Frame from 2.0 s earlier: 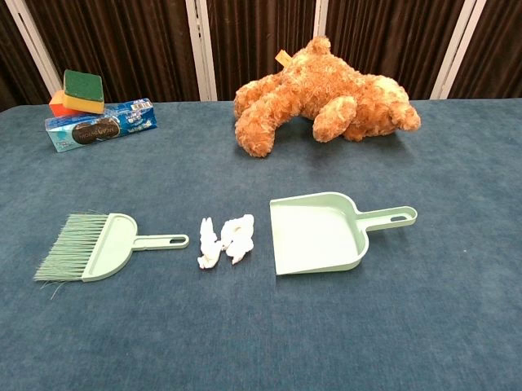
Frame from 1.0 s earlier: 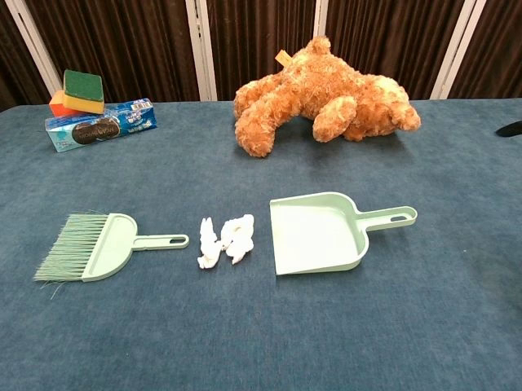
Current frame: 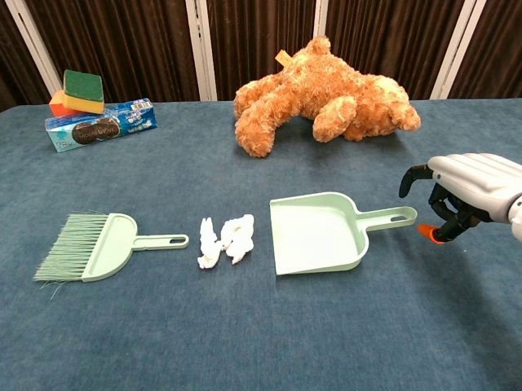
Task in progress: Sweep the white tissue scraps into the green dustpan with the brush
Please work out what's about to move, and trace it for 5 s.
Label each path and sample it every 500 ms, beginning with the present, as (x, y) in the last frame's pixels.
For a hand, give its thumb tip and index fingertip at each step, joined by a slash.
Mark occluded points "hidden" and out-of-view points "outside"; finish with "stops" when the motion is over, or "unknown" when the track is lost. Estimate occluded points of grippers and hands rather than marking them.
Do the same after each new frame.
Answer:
green hand brush: (103, 247) (103, 247) (103, 247) (103, 247) (103, 247) (103, 247) (103, 247) (103, 247) (102, 248) (105, 248) (124, 243)
green dustpan: (328, 232) (328, 233) (320, 229) (330, 222) (336, 221) (338, 220) (340, 219) (346, 220) (346, 219) (349, 220) (353, 223)
left robot hand: outside outside outside outside outside (63, 206)/(86, 172) (129, 235)/(143, 209) (147, 249)/(155, 226) (153, 255)/(159, 235) (157, 252)/(161, 233) (173, 236)/(176, 219)
right robot hand: (419, 227)/(402, 195) (409, 239)/(399, 213) (398, 234)/(392, 211) (408, 228)/(401, 207) (413, 224)/(405, 203) (415, 221)/(407, 200) (418, 219)/(410, 198) (424, 220)/(417, 199) (422, 221)/(415, 200) (426, 223)/(418, 202) (431, 222)/(422, 202)

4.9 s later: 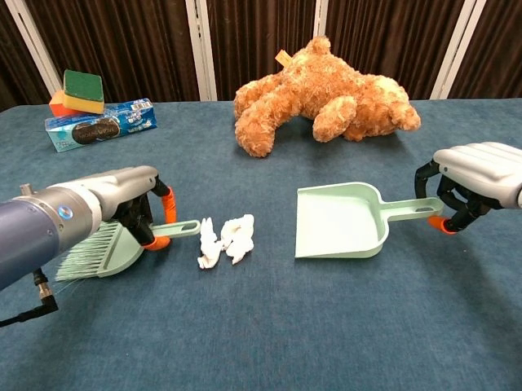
green hand brush: (117, 246) (153, 231) (205, 223) (274, 213) (333, 169) (263, 127) (205, 97) (163, 132) (130, 166) (126, 190) (142, 231)
green dustpan: (352, 220) (355, 234) (355, 237) (356, 238) (359, 239) (360, 239) (361, 242) stops
narrow white tissue scrap: (210, 244) (210, 244) (219, 243) (265, 243) (333, 231) (329, 225) (329, 229) stops
wide white tissue scrap: (238, 237) (238, 237) (238, 237) hidden (355, 253) (356, 253) (359, 256) stops
left robot hand: (168, 241)/(171, 225) (196, 217)/(198, 199) (245, 202)/(244, 182) (315, 187)/(310, 165) (363, 134)/(352, 111) (284, 92)/(276, 69) (217, 65)/(216, 45) (158, 108)/(166, 91) (124, 143)/(169, 83) (116, 127)/(167, 33) (75, 97)/(106, 0)
right robot hand: (429, 219)/(422, 199) (435, 232)/(425, 210) (435, 233)/(424, 212) (436, 237)/(425, 215) (439, 235)/(427, 213) (443, 231)/(416, 198) (467, 232)/(427, 177) (491, 217)/(448, 155) (501, 210)/(459, 148) (510, 198)/(468, 136) (515, 197)/(471, 133)

